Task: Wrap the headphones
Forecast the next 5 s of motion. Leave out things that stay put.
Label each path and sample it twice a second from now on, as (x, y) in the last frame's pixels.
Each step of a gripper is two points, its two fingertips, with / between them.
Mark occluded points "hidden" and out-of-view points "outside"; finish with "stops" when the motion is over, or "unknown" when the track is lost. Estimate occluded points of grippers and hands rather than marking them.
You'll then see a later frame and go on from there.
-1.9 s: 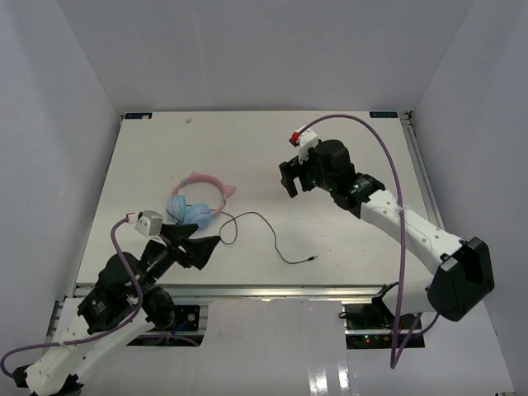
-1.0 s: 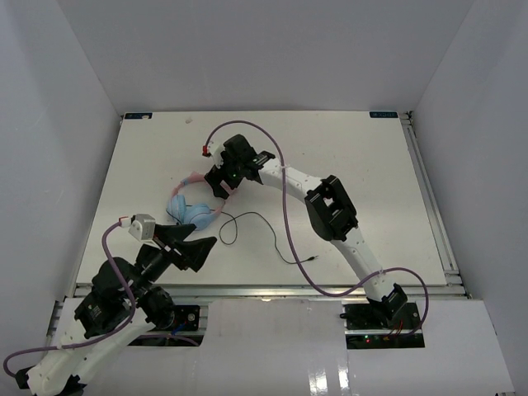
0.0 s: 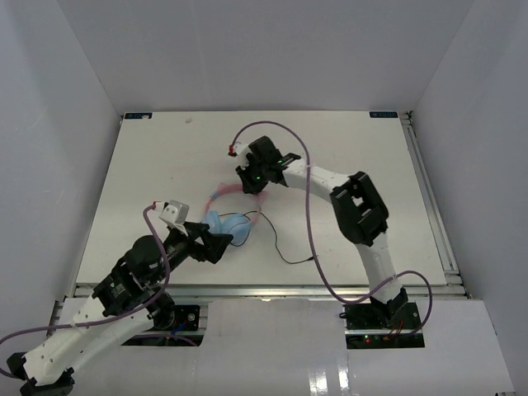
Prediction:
pink and blue cat-ear headphones: (233, 214) (305, 198) (324, 168) (321, 170) (326, 152) (328, 128) (309, 141) (304, 167) (291, 194) (293, 205) (310, 182)
black headphone cable: (265, 233) (273, 228) (275, 215) (277, 214) (282, 198) (291, 181) (288, 187) (280, 214) (272, 218) (278, 217) (300, 202)
robot's left gripper: (210, 225)/(232, 234) (236, 231)/(258, 237) (246, 221)/(264, 240) (267, 192)/(283, 206) (271, 193)/(280, 200) (295, 192)/(295, 192) (310, 189)/(310, 189) (295, 190)/(295, 190) (272, 174)/(272, 174) (260, 167)/(265, 172) (257, 177)/(274, 191)
robot's right gripper: (245, 189)/(246, 188) (334, 176)/(337, 174) (354, 151)/(357, 150) (344, 156)/(346, 155) (346, 140)/(348, 140) (352, 126)/(354, 126) (336, 146)/(339, 147) (330, 155)/(333, 154) (316, 178)/(318, 177) (309, 184)/(310, 183) (319, 163)/(320, 162)

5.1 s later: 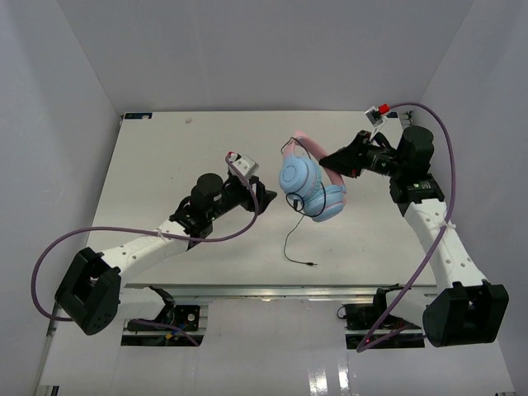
pink and blue cat-ear headphones: (312, 179) (318, 157) (316, 144) (314, 161) (312, 194) (307, 199) (305, 186) (305, 158) (303, 163) (307, 193) (308, 193)
black headphone cable: (303, 200) (307, 184) (307, 177) (313, 190) (303, 197) (296, 200) (300, 184) (302, 155) (300, 164) (303, 194) (305, 197)
robot's left gripper: (259, 179)/(276, 193) (290, 196)/(303, 212) (310, 225)/(310, 225) (334, 232)/(334, 232) (303, 181)/(303, 181) (264, 189)/(264, 189) (279, 185)/(287, 194) (305, 202)/(306, 202) (309, 208)/(309, 208) (312, 223)/(312, 223) (320, 224)/(326, 224)
robot's right gripper: (320, 160)/(321, 159) (327, 137)/(327, 136) (330, 128)/(331, 127) (347, 150)/(350, 150) (342, 169)/(344, 167) (328, 170)/(330, 168) (315, 169)/(317, 168) (323, 148)/(324, 149) (329, 167)/(331, 167) (335, 188)/(338, 188) (335, 190)/(337, 190)

